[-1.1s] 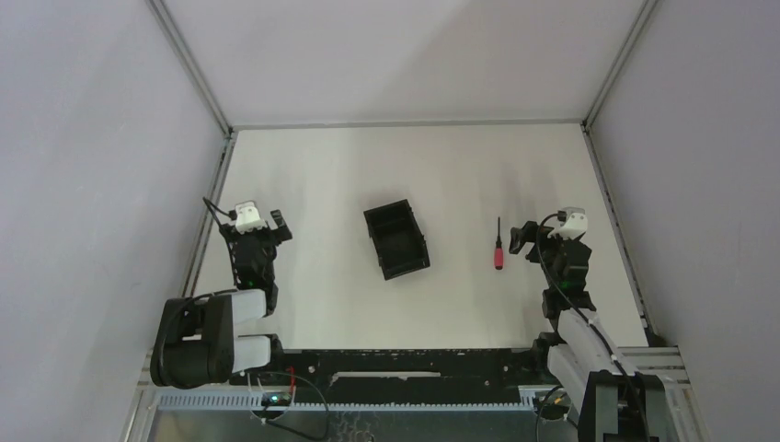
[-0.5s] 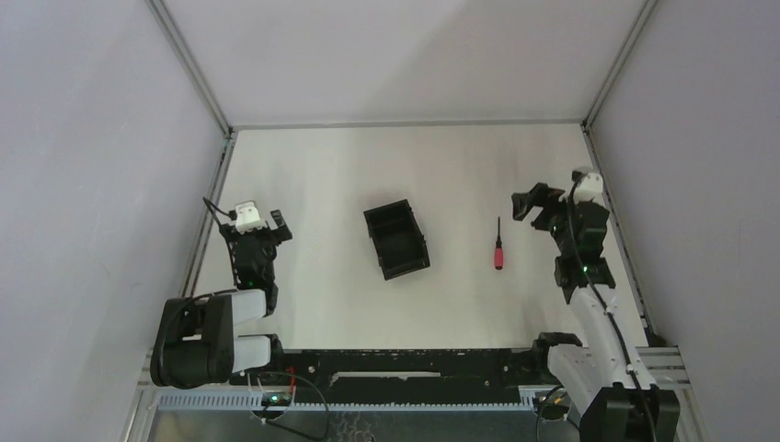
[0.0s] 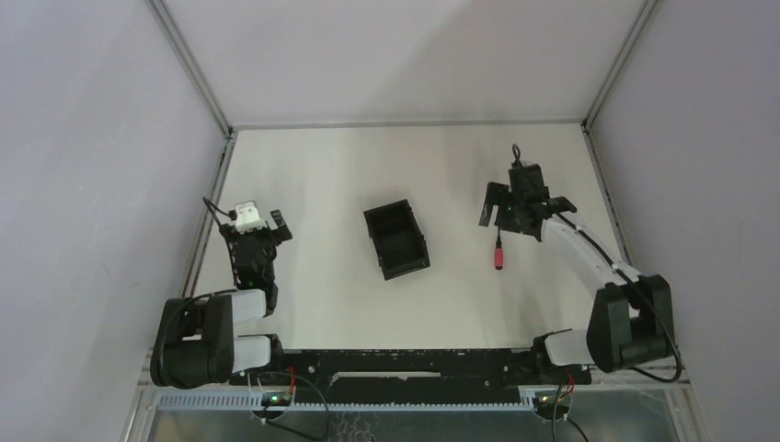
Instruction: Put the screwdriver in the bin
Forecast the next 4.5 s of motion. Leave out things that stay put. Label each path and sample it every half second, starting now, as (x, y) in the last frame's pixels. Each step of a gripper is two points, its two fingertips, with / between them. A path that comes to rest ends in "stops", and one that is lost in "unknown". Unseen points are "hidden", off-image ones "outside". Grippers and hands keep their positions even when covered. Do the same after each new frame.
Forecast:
red-handled screwdriver: (498, 245) (498, 245) (496, 234) (470, 210) (403, 217) (395, 232) (400, 242) stops
right gripper: (483, 225)/(506, 230) (482, 248)/(504, 252) (490, 240)/(498, 243) (465, 221)/(475, 222) (405, 230)/(414, 226) (398, 240)/(405, 234) (400, 248)/(409, 241) (398, 248)/(418, 237) (469, 230)/(488, 230) (509, 220)/(529, 226)

